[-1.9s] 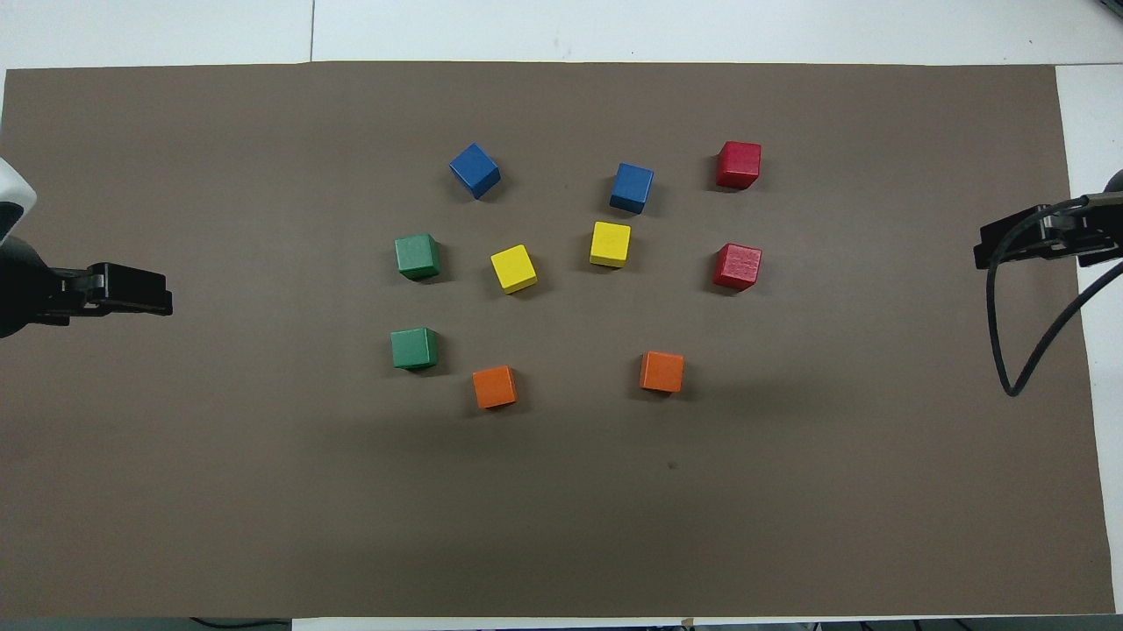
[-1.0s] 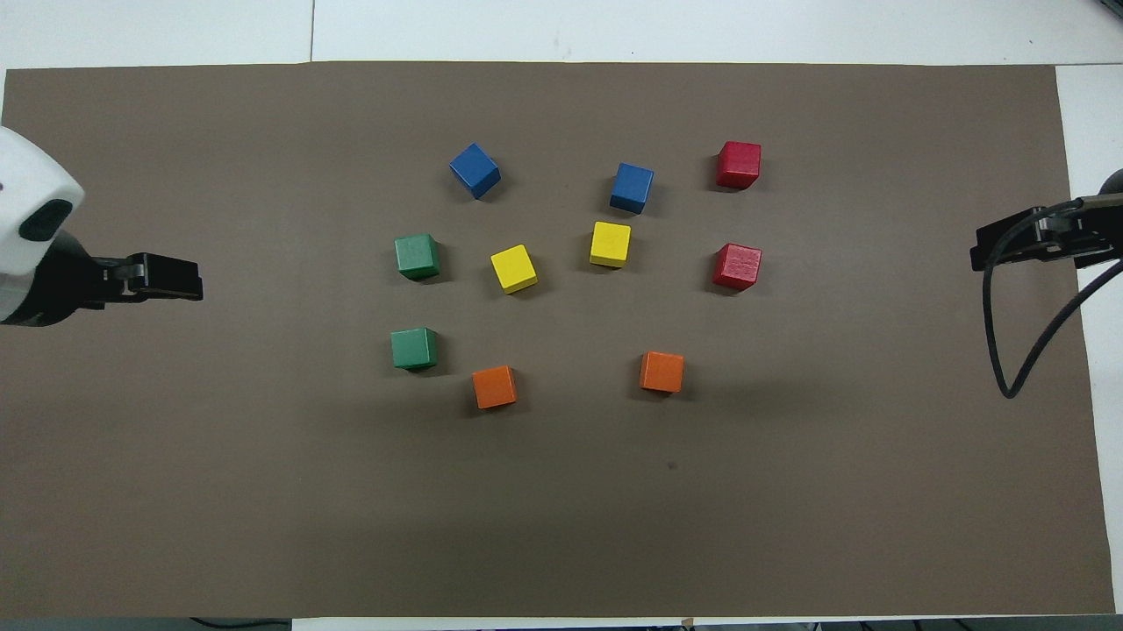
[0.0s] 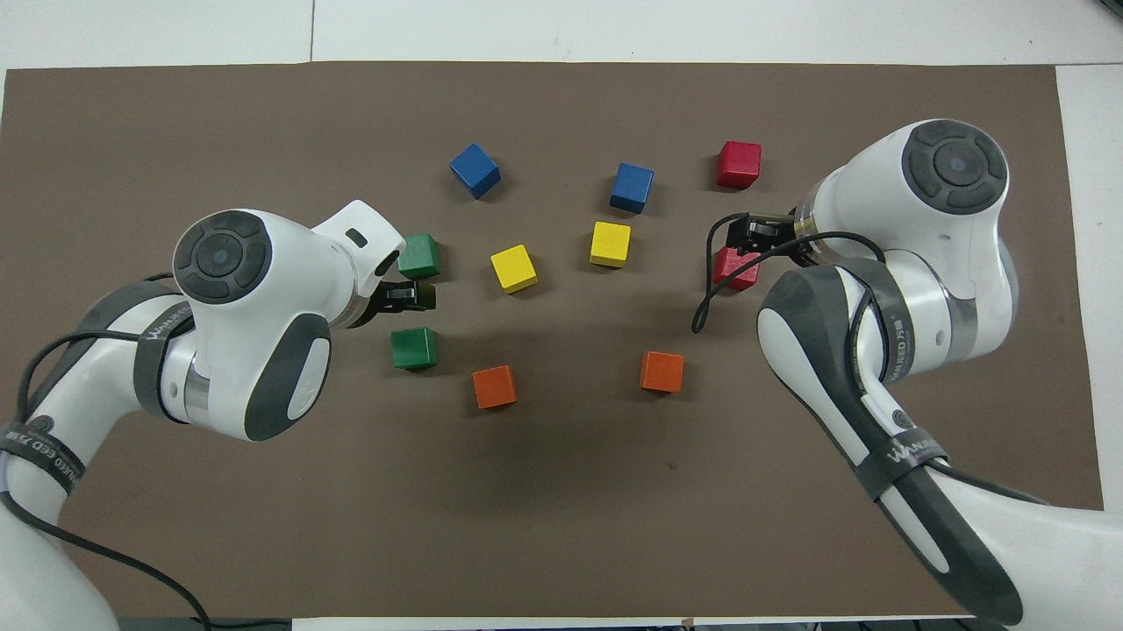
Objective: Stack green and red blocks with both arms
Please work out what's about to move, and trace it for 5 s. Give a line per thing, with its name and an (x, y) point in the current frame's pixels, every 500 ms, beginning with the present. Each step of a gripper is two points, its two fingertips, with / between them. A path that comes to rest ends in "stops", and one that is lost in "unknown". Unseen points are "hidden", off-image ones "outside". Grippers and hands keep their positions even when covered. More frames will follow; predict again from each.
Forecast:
green block: (414, 349) (414, 349) (414, 349) (392, 341) (290, 305) (239, 286) (231, 286) (222, 286) (221, 286) hidden hidden
red block: (737, 266) (737, 266) (737, 266) (737, 267) (739, 268) (747, 270) (847, 264) (904, 277) (898, 284) stops
robot's left gripper: (417, 299)/(351, 303) (428, 317)/(366, 329) (439, 335)/(379, 349) (427, 343)/(393, 351) (311, 295)/(273, 300) (256, 283)/(221, 284) (251, 284)/(216, 282) (241, 285)/(205, 285) (244, 243)/(178, 246) (392, 195)/(328, 214) (430, 225)/(372, 245)
robot's right gripper: (813, 261)/(744, 247) (798, 271)/(734, 260) (773, 276)/(711, 267) (770, 270)/(710, 265) (760, 267)/(716, 263) (758, 268)/(723, 264) (859, 261)/(819, 259) (931, 272)/(893, 273) (908, 282)/(872, 282) (910, 280)/(870, 280) (946, 265)/(881, 265)

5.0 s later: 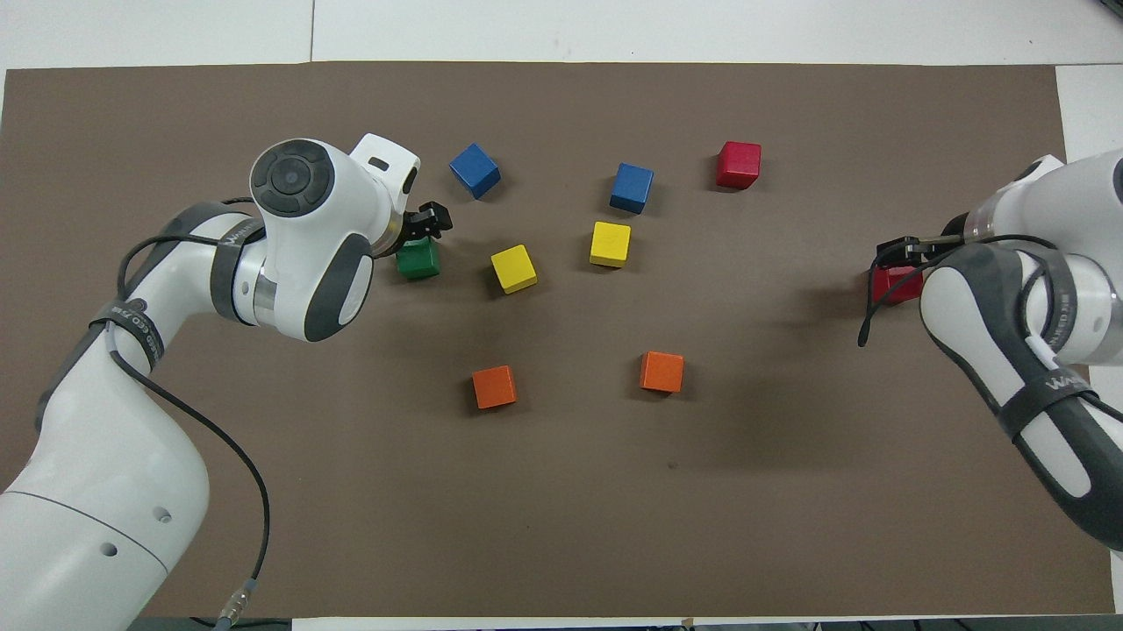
green block: (416, 256) (404, 258) (247, 246) (208, 259) (192, 271) stops
red block: (739, 165) (739, 165) (739, 165) hidden hidden hidden hidden (893, 221) (903, 242) (915, 267) (919, 268)
robot's left gripper: (432, 227)/(374, 247) (432, 244)/(397, 260) (277, 239)/(237, 245) (210, 257)/(171, 258) (218, 268)/(179, 268) (217, 276)/(179, 275) (233, 279)/(169, 277) (144, 261)/(59, 260) (134, 299)/(42, 296) (125, 272)/(32, 271) (152, 270)/(60, 270)
robot's right gripper: (949, 263)/(883, 263) (937, 215)/(860, 211) (825, 190)/(757, 183) (776, 162)/(713, 156) (767, 158)/(707, 154) (755, 156)/(721, 153) (771, 159)/(735, 156) (900, 191)/(857, 189) (924, 249)/(886, 248) (931, 256)/(892, 256) (934, 258)/(896, 258)

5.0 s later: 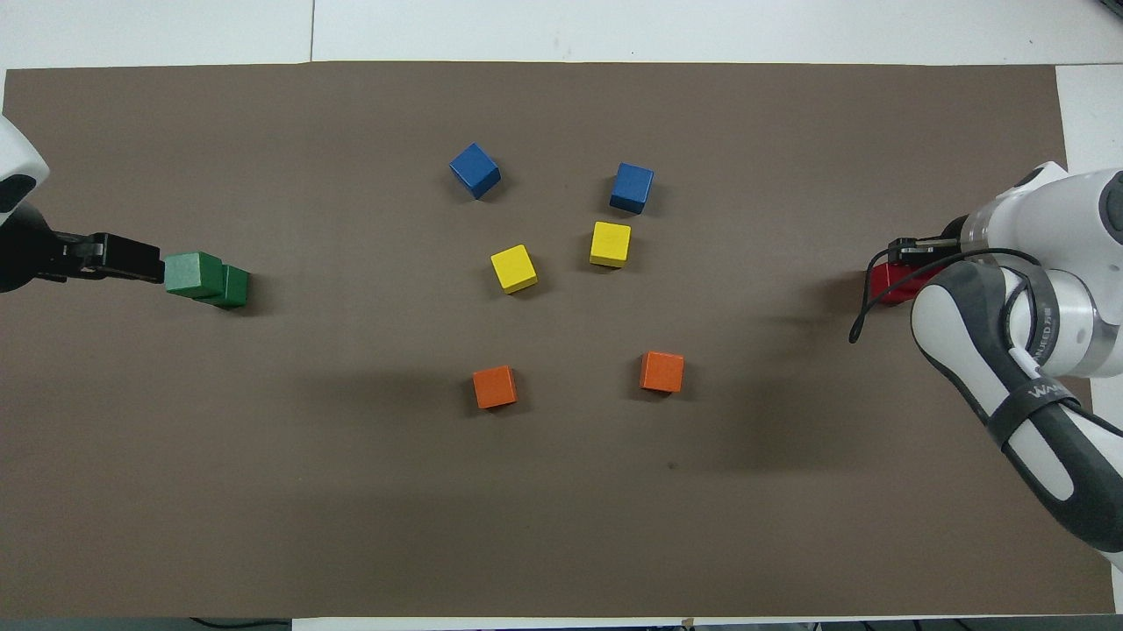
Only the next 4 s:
robot's right gripper: (935, 258)/(896, 258) (934, 259)/(896, 257) (949, 261)/(884, 257) (973, 235)/(901, 233) (1007, 219)/(920, 223) (1026, 244)/(933, 253) (1046, 251)/(953, 257) (1046, 273)/(954, 278) (1046, 274)/(954, 278)

